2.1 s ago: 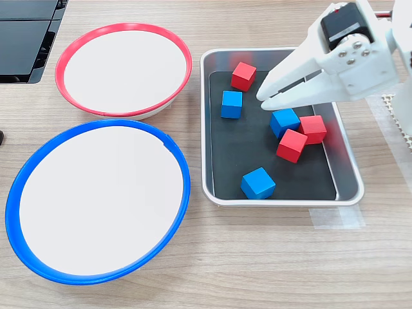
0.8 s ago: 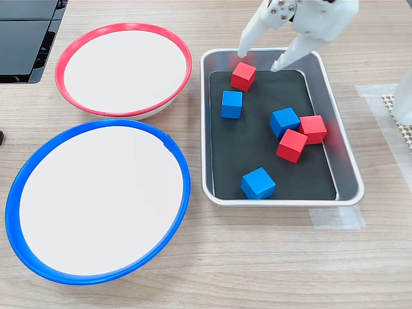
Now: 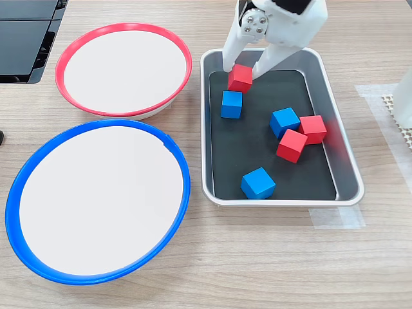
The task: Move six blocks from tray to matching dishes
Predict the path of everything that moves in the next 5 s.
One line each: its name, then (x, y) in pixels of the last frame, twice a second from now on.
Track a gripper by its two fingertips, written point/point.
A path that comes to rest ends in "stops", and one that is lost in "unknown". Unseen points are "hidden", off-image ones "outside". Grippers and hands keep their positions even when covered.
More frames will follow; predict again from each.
red cube: (240, 79) (151, 81) (111, 85) (111, 85) (111, 85) (111, 85) (111, 85) (111, 85) hidden hidden hidden
blue cube: (232, 104) (232, 104) (232, 104) (233, 104) (219, 109) (120, 155) (106, 206) (107, 205) (108, 204) (108, 201) (108, 198)
blue cube: (258, 184) (258, 184) (258, 184) (258, 184) (258, 184) (258, 184) (258, 184) (258, 184) (212, 198) (150, 216) (109, 226)
gripper: (244, 79)/(243, 78) (131, 49)/(119, 42) (246, 64)/(245, 64) (252, 91)/(228, 88) (240, 106)/(238, 106) (115, 161)/(101, 162) (226, 131)/(224, 131) (271, 150)/(251, 158) (264, 183)/(249, 192) (140, 143)/(138, 143) (150, 158)/(122, 162)

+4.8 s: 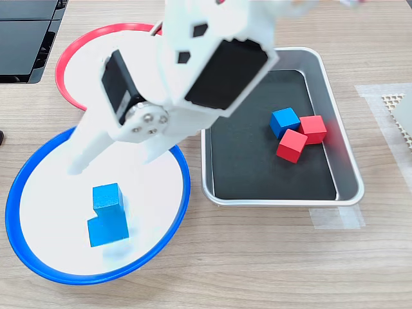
blue cube: (108, 200) (107, 194) (107, 191) stops
blue cube: (108, 229) (112, 222) (114, 218) (114, 218) (114, 218) (114, 218) (114, 218) (114, 218) (115, 217) (119, 213) (123, 209)
red cube: (292, 145) (292, 145) (292, 145) (286, 140) (228, 108) (128, 63) (133, 67) (138, 72) (142, 74) stops
blue cube: (285, 123) (285, 123) (285, 123) (285, 123) (285, 123) (284, 123) (283, 124) (283, 124) (251, 141) (173, 180) (95, 220)
gripper: (118, 175)/(81, 178) (266, 124)/(265, 124) (303, 138)/(281, 135) (304, 148)/(284, 144) (222, 85)/(221, 85) (137, 59)/(116, 45) (283, 92)/(265, 96) (293, 116)/(274, 122) (266, 125)/(265, 125) (139, 182)/(111, 189) (274, 104)/(273, 104)

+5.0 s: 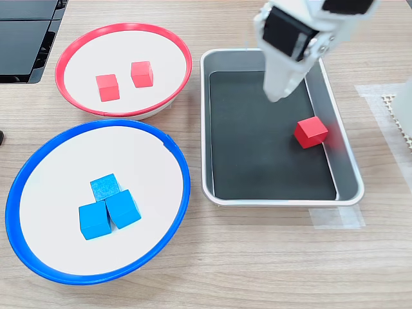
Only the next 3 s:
red cube: (311, 132) (311, 132) (311, 132) (284, 124) (144, 85) (137, 86) (130, 88)
gripper: (274, 104)/(273, 104) (311, 108)/(308, 111) (316, 119)/(298, 132) (291, 126)/(290, 127) (149, 61)/(125, 54) (173, 61)/(173, 61) (230, 80)/(230, 79)

